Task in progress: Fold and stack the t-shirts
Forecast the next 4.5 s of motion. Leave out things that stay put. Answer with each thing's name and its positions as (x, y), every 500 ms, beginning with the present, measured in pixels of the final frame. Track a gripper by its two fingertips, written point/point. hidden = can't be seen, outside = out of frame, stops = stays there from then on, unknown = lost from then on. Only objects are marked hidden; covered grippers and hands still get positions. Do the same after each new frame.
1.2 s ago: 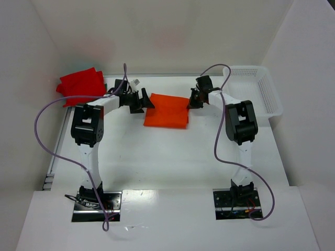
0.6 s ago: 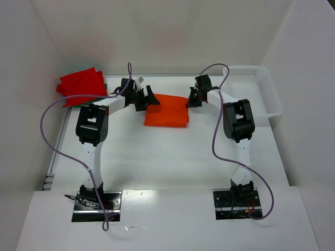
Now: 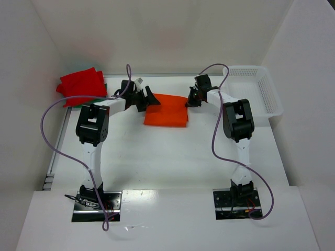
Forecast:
folded orange t-shirt: (167, 110) (167, 111) (157, 104) (130, 86) (109, 81) (92, 76) (84, 76) (82, 84) stops
left gripper: (161, 104)/(149, 109) (157, 110)/(155, 111) (146, 101)/(144, 102) (122, 79)/(121, 80) (101, 73)/(99, 75) (82, 70)/(80, 71) (73, 66)/(68, 70) (70, 66)/(57, 76) (95, 65)/(81, 72) (125, 68)/(109, 70)
right gripper: (185, 105)/(187, 107) (185, 105)/(187, 107) (182, 98)/(194, 101) (188, 102)/(202, 107) (191, 104)/(206, 110) (193, 106)/(208, 112) (192, 107)/(207, 114) (193, 108)/(208, 115) (206, 100)/(219, 107) (220, 93)/(231, 100)

